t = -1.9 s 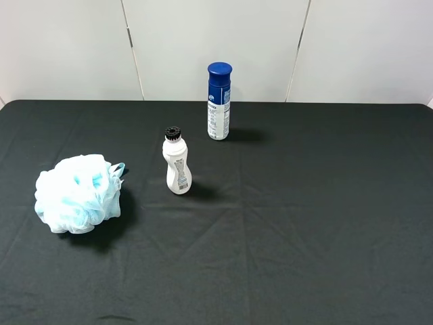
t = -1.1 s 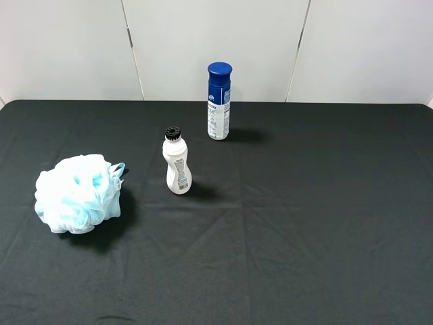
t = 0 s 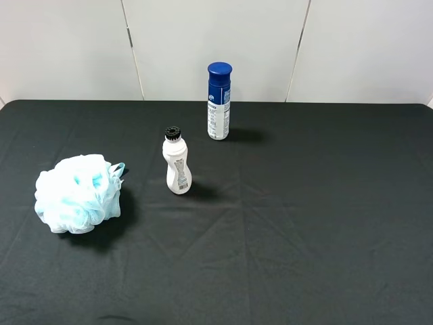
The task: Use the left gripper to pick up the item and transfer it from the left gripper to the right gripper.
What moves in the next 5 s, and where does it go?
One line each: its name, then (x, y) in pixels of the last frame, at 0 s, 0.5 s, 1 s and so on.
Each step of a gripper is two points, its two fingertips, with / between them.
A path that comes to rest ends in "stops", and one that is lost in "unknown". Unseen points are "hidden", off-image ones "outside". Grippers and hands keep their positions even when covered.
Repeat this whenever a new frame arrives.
blue and white bath pouf: (78, 194) (78, 194) (79, 194) (81, 193) (83, 193) (84, 189) (78, 170) (53, 154) (57, 144) (99, 115) (135, 95)
left gripper: outside outside (69, 186)/(20, 177) (80, 191)/(45, 185) (90, 197)/(70, 193) (98, 198)/(90, 195) (93, 179)/(86, 175) (75, 164)/(66, 159) (80, 155)/(73, 149) (118, 124)/(111, 119) (150, 96)/(143, 94)

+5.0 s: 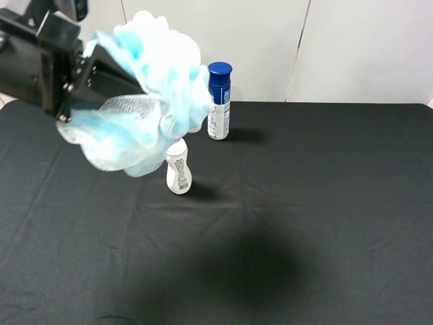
blue and white bath pouf: (135, 95) (202, 73) (242, 82) (272, 85) (272, 84) (270, 85) (266, 82) (264, 79) (262, 74) stops
left gripper: (150, 96)/(143, 94) (209, 69)/(203, 71) (250, 78)/(243, 78) (280, 81)/(273, 80) (281, 79)/(274, 79) (283, 79)/(276, 79) (287, 77)/(280, 77) (291, 73)/(283, 73) (290, 65)/(283, 67) stops
right gripper: outside (421, 140)/(432, 57) (377, 122)/(408, 32) (323, 114)/(363, 28) (264, 133)/(296, 47) (246, 126)/(281, 38) (242, 129)/(276, 41) (242, 130)/(274, 44) (245, 123)/(268, 54) (246, 118)/(264, 62) (247, 119)/(262, 70)

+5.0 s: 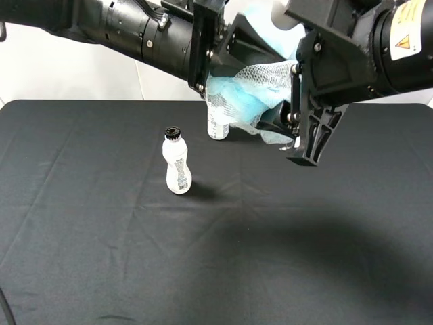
blue and white bath pouf: (260, 74) (255, 89) (252, 91) (249, 102) (243, 108) (242, 109) (241, 109) (241, 109) (241, 107) (240, 106) (252, 106)
left gripper: (290, 62)/(280, 66) (289, 66)/(263, 83) (278, 56)/(235, 94) (241, 61)/(202, 87) (200, 38)/(182, 68) (165, 54)/(143, 70) (81, 55)/(41, 52) outside outside outside outside
right gripper: (247, 118)/(261, 71) (248, 118)/(257, 87) (248, 117)/(256, 91) (250, 127)/(257, 103) (252, 124)/(257, 108) (251, 124)/(256, 108) (251, 124)/(256, 108) (251, 124)/(256, 108) (250, 124)/(256, 108) (249, 124)/(256, 109) (259, 125)/(267, 111)

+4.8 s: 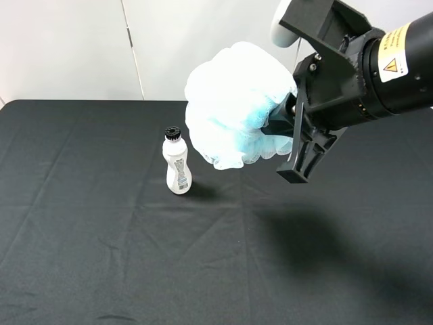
blue and white bath pouf: (240, 106) (269, 107) (297, 109) (329, 115) (360, 140) (344, 148) (333, 151) (323, 155) (319, 162) (317, 170) (318, 178)
right gripper: (248, 124)/(256, 110) (274, 126)/(283, 113) (300, 127)/(309, 117) (329, 132)/(338, 124) (358, 157)/(368, 151) (345, 164)/(355, 159) (335, 165)/(346, 161) (327, 168)/(338, 165) (315, 169)/(341, 162) (310, 165)/(348, 154) (340, 146)/(363, 134)

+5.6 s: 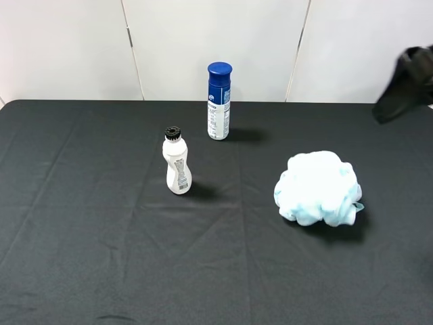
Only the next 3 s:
blue and white bath pouf: (318, 188) (322, 199) stops

